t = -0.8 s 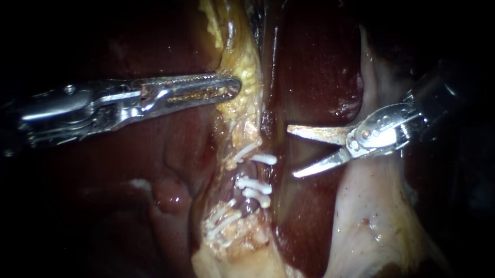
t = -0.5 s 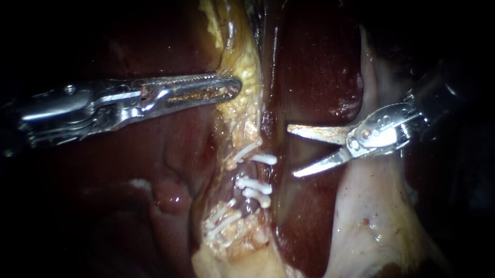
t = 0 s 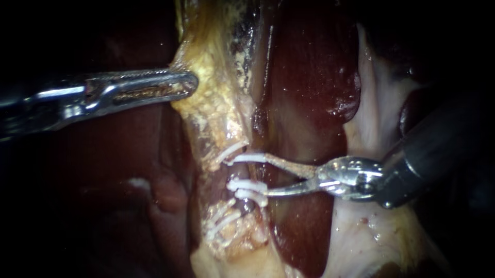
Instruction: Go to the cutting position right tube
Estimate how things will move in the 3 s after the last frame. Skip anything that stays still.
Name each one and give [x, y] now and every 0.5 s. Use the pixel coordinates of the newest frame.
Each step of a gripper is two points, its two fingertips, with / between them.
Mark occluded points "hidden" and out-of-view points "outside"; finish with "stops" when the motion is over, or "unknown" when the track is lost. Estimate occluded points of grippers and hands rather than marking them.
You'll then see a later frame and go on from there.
yellowish gallbladder tissue: [215, 80] [204, 80] [200, 77] [196, 74] [194, 72] [193, 71] [191, 69]
left gripper: [196, 79]/[194, 87] [176, 82]/[174, 90] [169, 78]/[167, 86] [162, 73]/[160, 83] [157, 70]/[155, 79] [154, 67]/[152, 76] [152, 64]/[149, 73]
right gripper: [265, 156]/[264, 194] [257, 169]/[242, 198] [245, 168]/[235, 196] [233, 168]/[227, 194] [224, 167]/[220, 193] [218, 167]/[213, 191] [212, 167]/[207, 190]

